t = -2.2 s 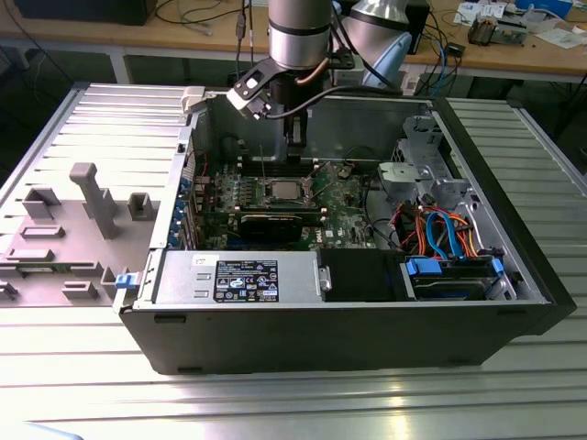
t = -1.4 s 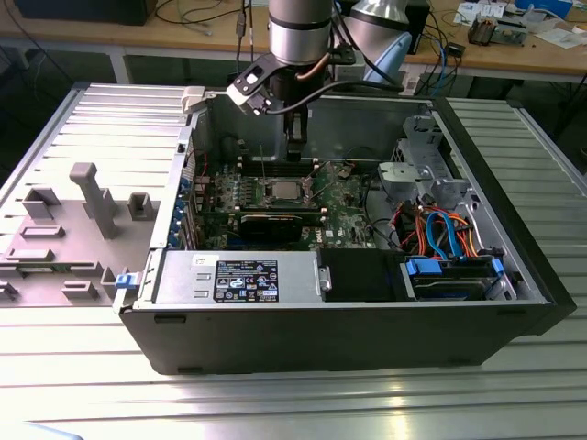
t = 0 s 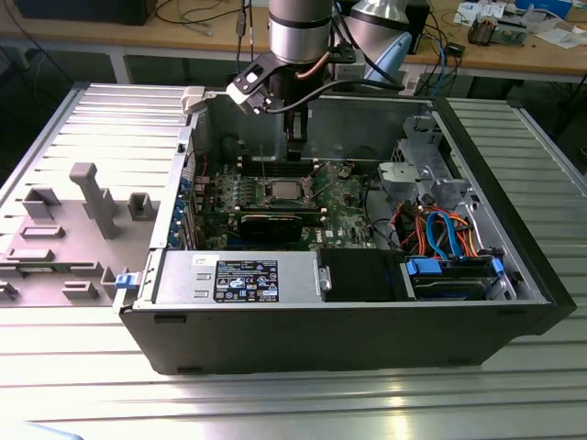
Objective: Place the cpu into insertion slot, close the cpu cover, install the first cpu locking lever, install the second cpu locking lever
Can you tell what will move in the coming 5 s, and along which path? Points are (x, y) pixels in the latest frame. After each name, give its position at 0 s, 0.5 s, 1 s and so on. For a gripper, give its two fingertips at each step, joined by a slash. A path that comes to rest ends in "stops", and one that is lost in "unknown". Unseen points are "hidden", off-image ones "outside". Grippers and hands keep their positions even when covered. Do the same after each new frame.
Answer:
gripper: (293, 159)/(293, 159) (303, 160)/(303, 159) (303, 160)/(303, 159) (304, 160)/(304, 159) (305, 160)/(305, 159) (305, 160)/(305, 159) (307, 160)/(307, 159) stops

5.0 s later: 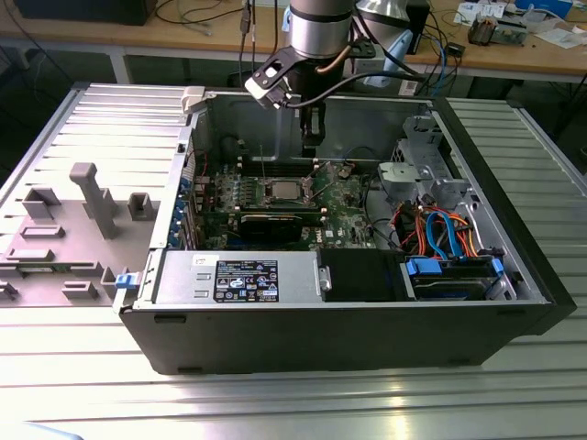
gripper: (308, 156)/(308, 156) (312, 156)/(312, 156) (316, 156)/(316, 156) (319, 156)/(319, 156) (321, 156)/(321, 156) (321, 156)/(321, 156) (322, 156)/(322, 156) (322, 156)/(322, 156) (322, 157)/(322, 156) (323, 157)/(323, 156) (327, 157)/(327, 157)

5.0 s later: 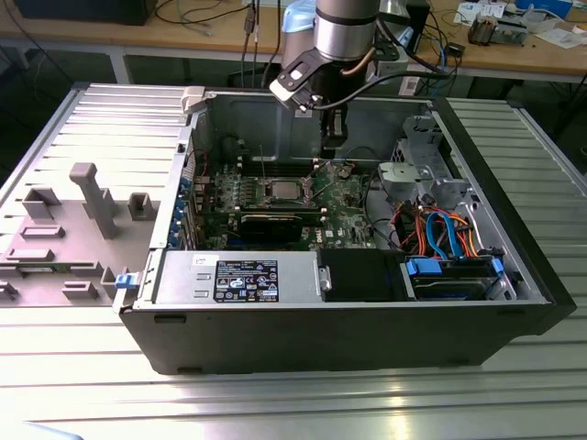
gripper: (327, 157)/(327, 157) (328, 157)/(328, 157) (329, 157)/(329, 157) (329, 157)/(329, 157) (329, 157)/(329, 157) (332, 158)/(332, 157) (334, 158)/(334, 158) (336, 159)/(336, 159) (336, 159)/(336, 159) (336, 159)/(336, 159) (343, 160)/(343, 160)

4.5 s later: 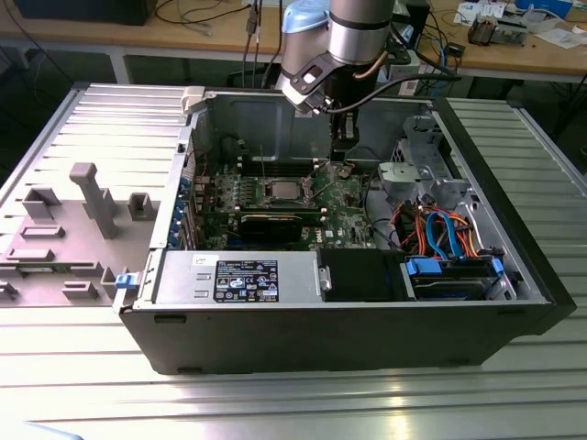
gripper: (336, 159)/(336, 159) (343, 160)/(343, 160) (344, 164)/(344, 163) (344, 168)/(344, 168) (344, 173)/(344, 172) (341, 173)/(341, 172) (341, 173)/(341, 172) stops

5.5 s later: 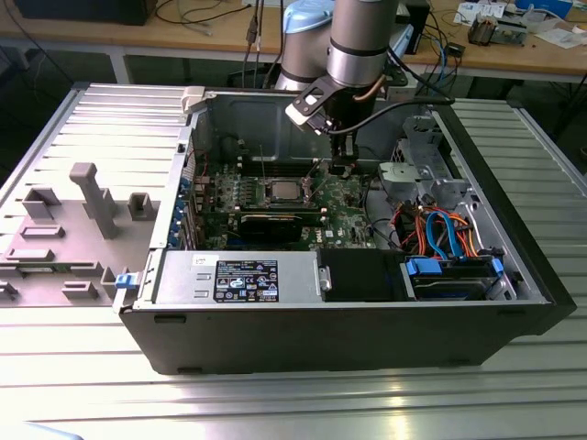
gripper: (336, 173)/(336, 172) (335, 173)/(335, 172) (333, 173)/(333, 172) (331, 172)/(331, 172) (330, 172)/(330, 172) (329, 172)/(329, 172) (327, 172)/(327, 172) stops

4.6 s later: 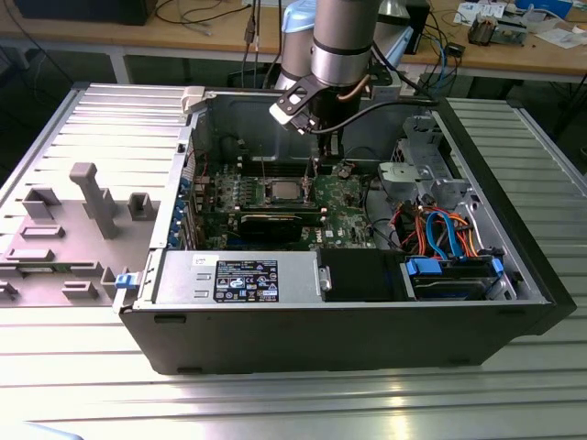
metal CPU socket cover: (310, 177) (309, 177) (308, 177) (307, 177) (297, 183) (286, 190) stops
gripper: (324, 172)/(324, 172) (323, 172)/(323, 172) (321, 172)/(321, 172) (318, 172)/(318, 172) (315, 172)/(315, 172) (314, 172)/(314, 172) (314, 172)/(314, 172) (312, 172)/(312, 172) (308, 173)/(308, 172) stops

